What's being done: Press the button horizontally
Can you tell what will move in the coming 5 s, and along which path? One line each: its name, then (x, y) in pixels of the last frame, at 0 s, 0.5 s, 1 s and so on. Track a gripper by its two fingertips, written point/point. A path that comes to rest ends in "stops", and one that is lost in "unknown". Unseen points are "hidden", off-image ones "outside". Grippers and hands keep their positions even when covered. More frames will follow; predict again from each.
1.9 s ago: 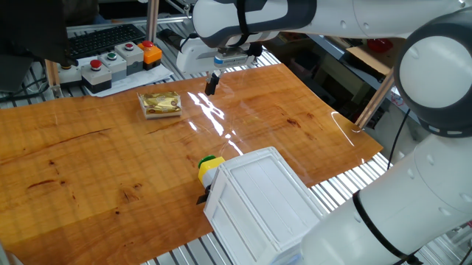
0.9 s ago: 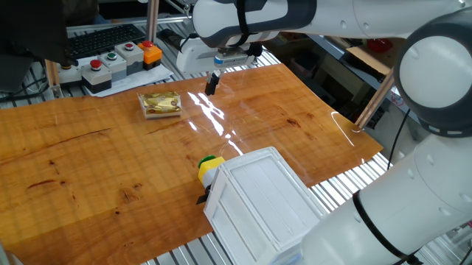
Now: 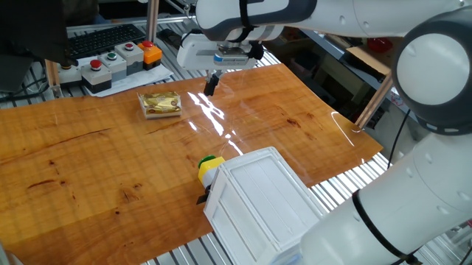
gripper: (208, 94)/(208, 94) (208, 94)/(208, 94) (208, 94)/(208, 94) (205, 89)/(205, 89) (203, 85)/(203, 85) (203, 86)/(203, 86) (203, 87)/(203, 87) (203, 87)/(203, 87) (203, 87)/(203, 87) (200, 90)/(200, 90) (197, 94)/(197, 94)

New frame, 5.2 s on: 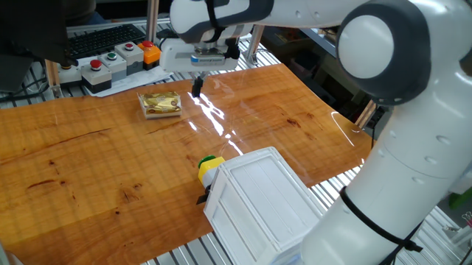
gripper: (196, 97)/(196, 97) (194, 107)/(194, 107) (194, 118)/(194, 118) (194, 122)/(194, 122) (194, 124)/(194, 124) (194, 124)/(194, 124) (195, 125)/(195, 125) (195, 126)/(195, 126) (197, 136)/(197, 136) (198, 142)/(198, 142) (200, 148)/(200, 148)

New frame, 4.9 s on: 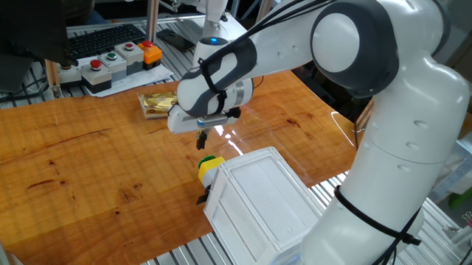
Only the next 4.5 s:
yellow and grey box with green button: (212, 172) (212, 172) (212, 172) (212, 172) (212, 172) (208, 174) (199, 177) stops
gripper: (200, 146)/(200, 146) (202, 152)/(202, 152) (203, 155)/(203, 155) (205, 157)/(205, 157) (206, 159)/(206, 159) (208, 161)/(208, 161) (208, 163)/(208, 163) (206, 150)/(206, 150) (206, 137)/(206, 137) (207, 121)/(207, 121)

